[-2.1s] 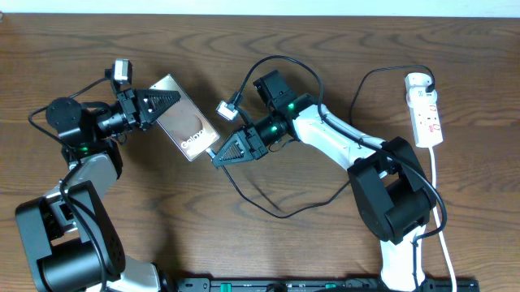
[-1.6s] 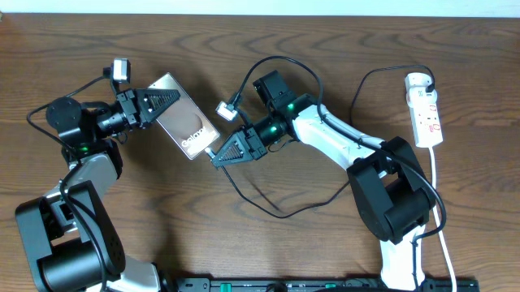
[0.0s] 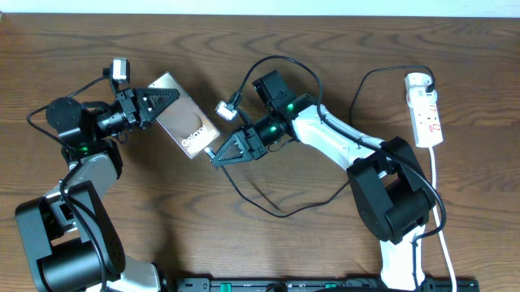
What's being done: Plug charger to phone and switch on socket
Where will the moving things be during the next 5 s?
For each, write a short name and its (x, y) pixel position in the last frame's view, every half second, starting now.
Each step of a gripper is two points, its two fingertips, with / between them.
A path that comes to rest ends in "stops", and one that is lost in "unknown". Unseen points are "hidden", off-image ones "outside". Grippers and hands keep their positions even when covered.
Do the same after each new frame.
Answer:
Galaxy smartphone: (184, 115) (184, 115) (185, 114) (187, 113) (187, 112) (188, 110) (189, 109) (191, 108) (183, 110) (172, 118) (169, 137)
black charger cable: (351, 179) (351, 179) (351, 179) (351, 179) (351, 178) (351, 178) (351, 177) (352, 176) (351, 173) (350, 169) (352, 168)
robot's left gripper: (177, 93)/(176, 93) (177, 93)/(176, 92) (178, 92)/(178, 92) (180, 91)/(180, 90) (180, 91)/(180, 91) (183, 89)/(183, 89) (183, 89)/(183, 89) (186, 85)/(186, 85) (194, 94)/(194, 93) (158, 91)/(158, 91) (150, 109)/(149, 109)
robot's right gripper: (213, 162)/(213, 162) (215, 160)/(215, 160) (216, 158)/(216, 158) (216, 158)/(216, 158) (216, 158)/(216, 158) (215, 156)/(215, 156) (216, 153)/(216, 153) (217, 149)/(217, 149) (220, 149)/(215, 144) (218, 146)/(220, 139) (245, 130)/(268, 128)

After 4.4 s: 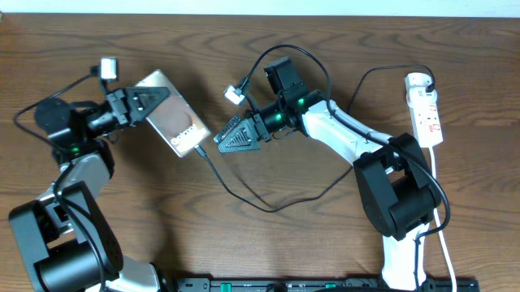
Galaxy smartphone: (172, 114) (170, 133) (167, 153) (167, 166) (168, 172) (169, 174) stops
robot's left gripper: (167, 91)/(167, 91) (145, 101)/(145, 101) (155, 140)/(155, 139) (154, 159)/(154, 158) (156, 165)/(156, 161) (156, 167)/(158, 158) (157, 172)/(159, 160) (156, 176)/(158, 163) (154, 177)/(157, 164) (153, 180)/(156, 166) (151, 184)/(155, 170)
robot's right gripper: (219, 148)/(217, 141) (238, 134)/(261, 132) (255, 124)/(280, 123) stops

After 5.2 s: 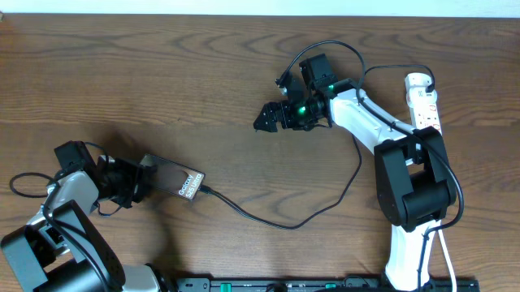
robot's left gripper: (150, 186)/(154, 172) (150, 188)/(154, 174) (149, 188)/(153, 174) (120, 142)/(125, 129) (187, 100)/(195, 94) (180, 119)/(192, 111) (178, 120)/(190, 112) (177, 124)/(189, 116) (177, 124)/(189, 116) stops
robot's right gripper: (256, 125)/(282, 124) (256, 125)/(282, 124) (257, 125)/(283, 125) (256, 124)/(282, 124) (272, 105)/(299, 107) (388, 45)/(431, 53) (440, 91)/(480, 100) (433, 94)/(466, 99) (417, 103)/(447, 111) (410, 97)/(440, 103) (405, 99)/(435, 104)

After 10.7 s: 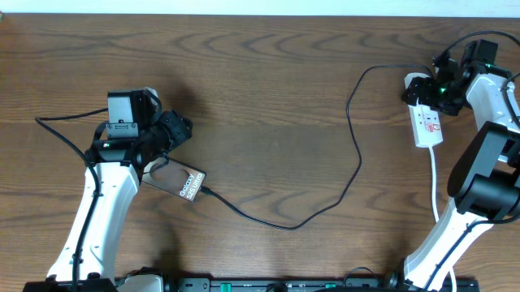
robot's left gripper: (177, 132)/(190, 123) (169, 136)/(195, 119) (168, 137)/(196, 119) (168, 137)/(196, 119) (133, 142)/(168, 124) (127, 158)/(166, 151) (124, 171)/(161, 163) stops
robot's right gripper: (402, 98)/(429, 106) (410, 99)/(440, 113) (472, 60)/(513, 89) (473, 60)/(514, 90) (473, 60)/(513, 90) (473, 60)/(514, 90) (473, 61)/(514, 90) (473, 61)/(514, 90) (473, 61)/(514, 90) (444, 31)/(484, 56) (378, 102)/(421, 108)

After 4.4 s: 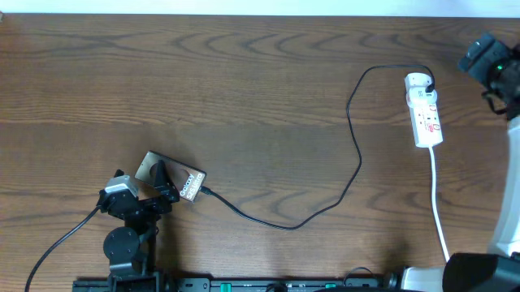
robot's right gripper: (468, 48)/(508, 77) (382, 72)/(427, 78) (378, 148)/(417, 152) (375, 165)/(416, 166) (371, 167)/(414, 164) stops

